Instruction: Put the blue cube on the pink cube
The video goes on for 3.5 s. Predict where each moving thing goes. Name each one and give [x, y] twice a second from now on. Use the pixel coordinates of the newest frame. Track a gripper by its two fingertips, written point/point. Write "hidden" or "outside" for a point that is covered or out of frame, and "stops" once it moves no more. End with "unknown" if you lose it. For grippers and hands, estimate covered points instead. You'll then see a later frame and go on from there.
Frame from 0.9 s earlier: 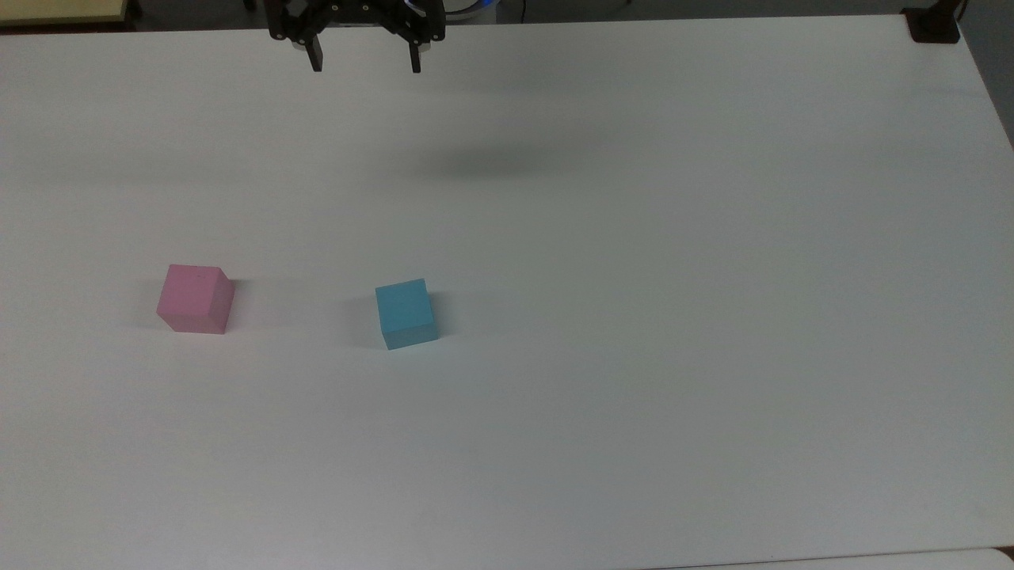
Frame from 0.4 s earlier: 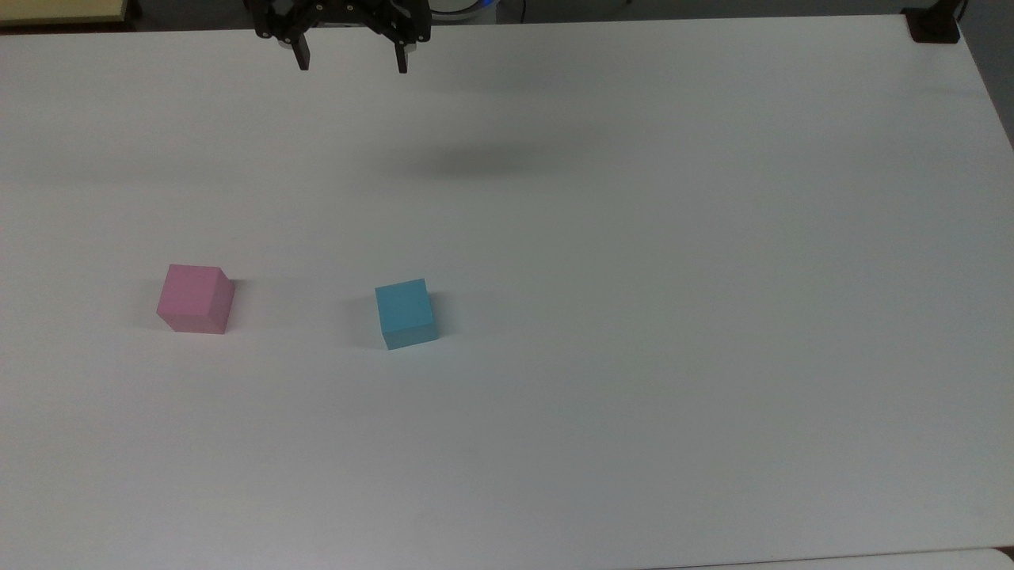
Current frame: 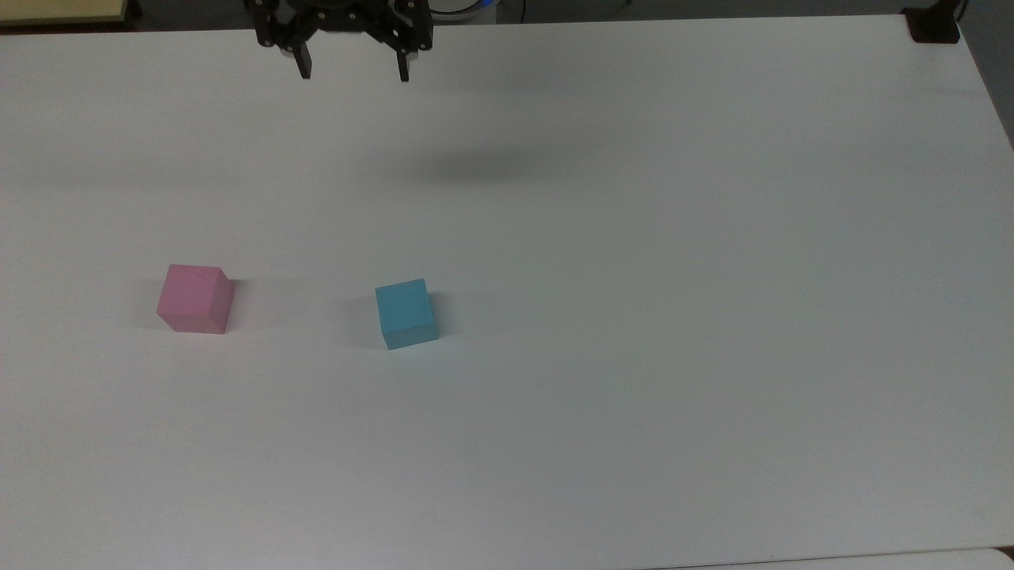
blue cube: [407, 314] [407, 314] [407, 314] [410, 314] [303, 294] [191, 275] [164, 275] [166, 277]
black robot gripper: [306, 78]/[404, 81] [347, 206]/[435, 202] [374, 296]/[452, 285] [380, 318]/[444, 307] [270, 291]/[333, 293] [157, 266]/[223, 277] [116, 260]/[196, 272] [170, 168]/[265, 183]

